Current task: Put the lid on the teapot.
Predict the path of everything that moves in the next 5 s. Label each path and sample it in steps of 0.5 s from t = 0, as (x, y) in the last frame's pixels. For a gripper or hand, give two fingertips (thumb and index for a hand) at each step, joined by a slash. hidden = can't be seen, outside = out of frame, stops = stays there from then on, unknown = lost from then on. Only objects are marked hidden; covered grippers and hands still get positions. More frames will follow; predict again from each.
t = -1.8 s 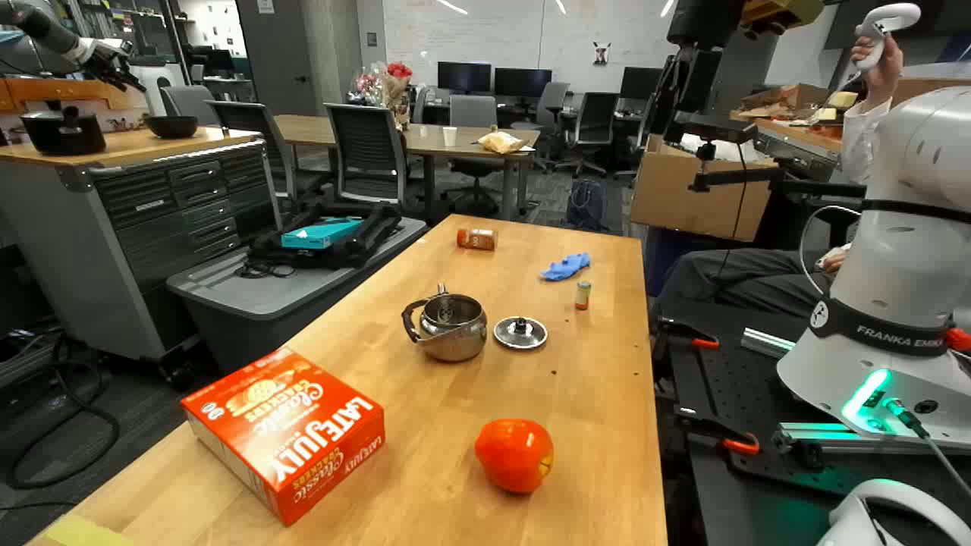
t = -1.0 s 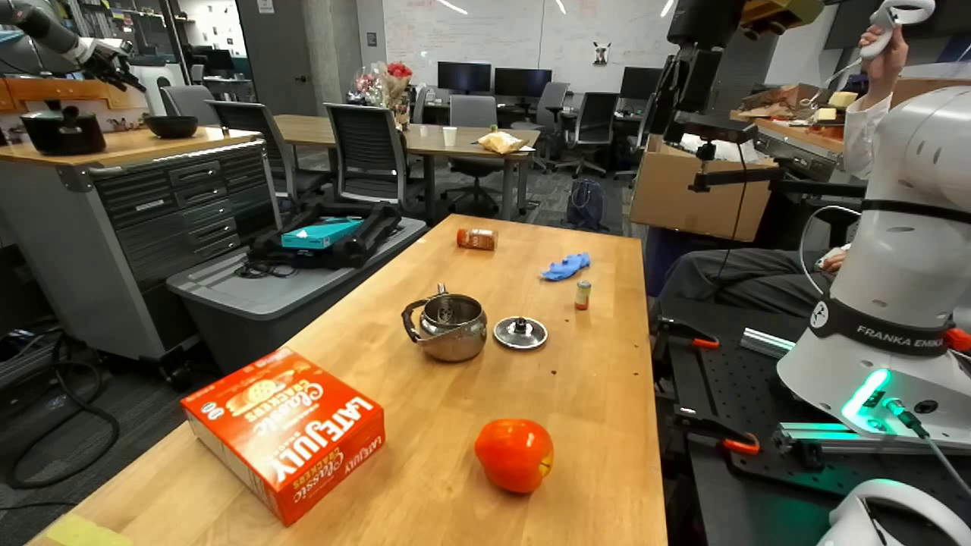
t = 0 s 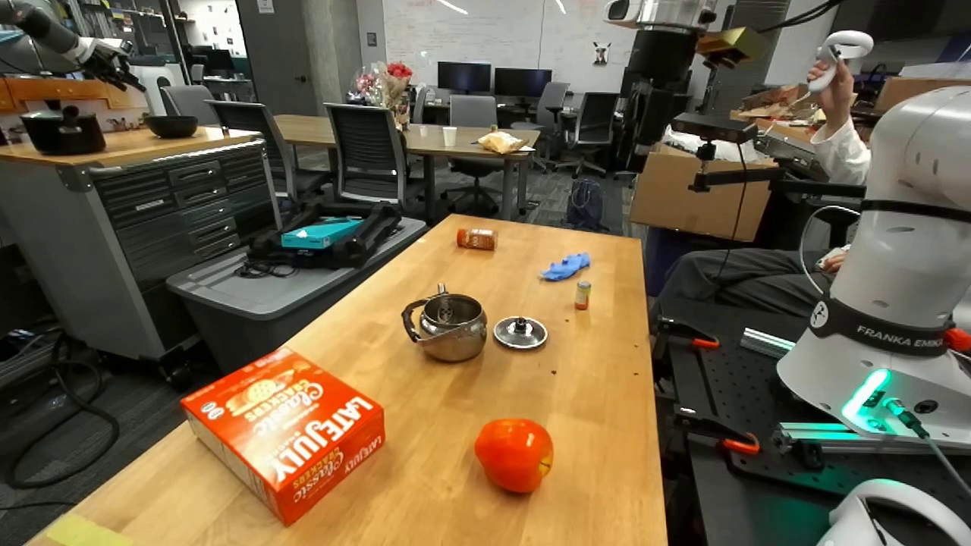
human hand holding controller: (839, 61)/(813, 65) (828, 75)/(803, 80) (806, 91)/(781, 92) (793, 102)/(770, 105) (781, 121)/(760, 121) (775, 134)/(754, 137) (775, 149)/(754, 152) (777, 157)/(756, 160) (778, 165)/(757, 168) (778, 171)/(756, 174) (779, 174)/(756, 177)
gripper: (623, 158)/(633, 171) (598, 181)/(606, 195) (577, 197)/(583, 213) (554, 212)/(558, 230) (539, 232)/(540, 252) (531, 252)/(529, 274) (530, 268)/(525, 291) (527, 281)/(520, 305) (525, 289)/(518, 313) (526, 297)/(518, 321) (525, 304)/(518, 329)

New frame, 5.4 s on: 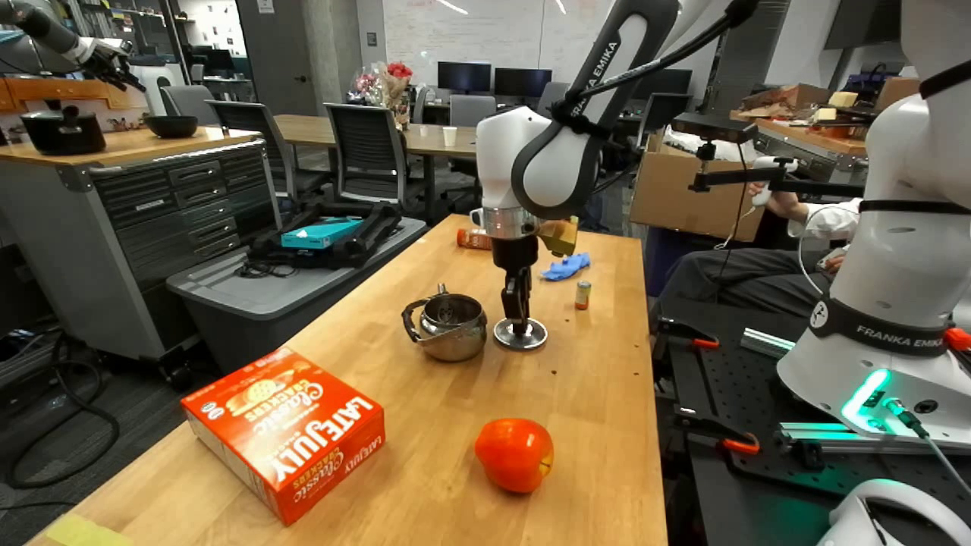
round steel lid with black knob: (520, 332) (519, 332) (517, 326) (515, 308) (513, 290) (506, 284) (489, 283) (468, 280) (462, 290) (456, 300) (453, 308)
human hand holding controller: (780, 174)/(757, 177) (783, 168)/(760, 172) (786, 147)/(766, 150) (781, 136)/(762, 139) (777, 126)/(757, 127) (762, 121)/(743, 124) (751, 121)/(733, 124) (738, 128)/(720, 132) (732, 133)/(715, 139) (726, 139)/(709, 145) (724, 143)/(708, 149)
gripper: (524, 317)/(519, 332) (521, 322)/(519, 329) (520, 316)/(518, 324) (517, 295)/(514, 302) (517, 280)/(514, 287) (508, 273)/(505, 280) (492, 273)/(488, 280) (473, 268)/(467, 275) (463, 277)/(457, 284) (459, 291)/(452, 299) (457, 296)/(451, 303)

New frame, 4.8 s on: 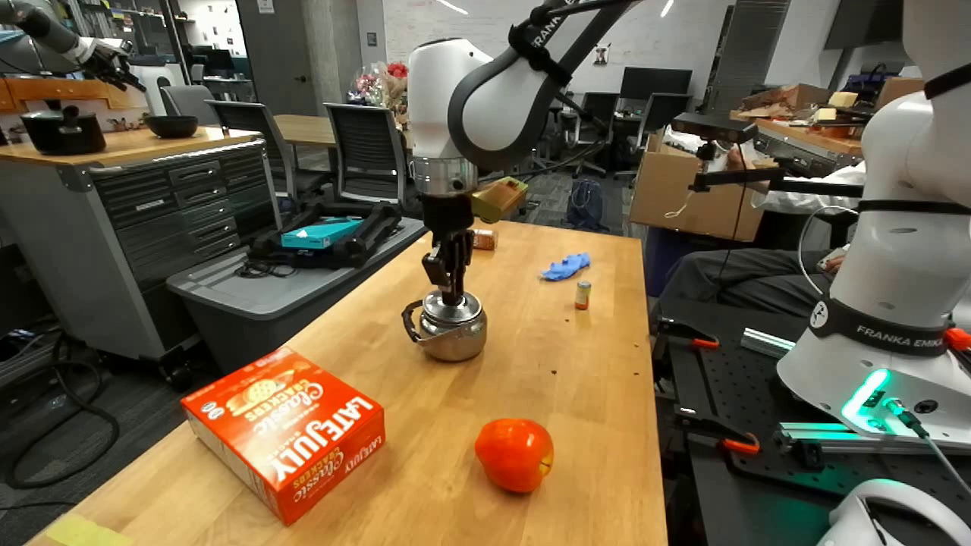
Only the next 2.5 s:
human hand holding controller: (722, 143)/(706, 149) (732, 141)/(714, 146) (762, 117)/(741, 119) (807, 81)/(783, 81) (848, 62)/(822, 58) (859, 63)/(832, 59)
gripper: (457, 294)/(450, 302) (458, 299)/(452, 306) (460, 291)/(448, 306) (470, 252)/(456, 274) (515, 225)/(510, 246) (564, 209)/(562, 228)

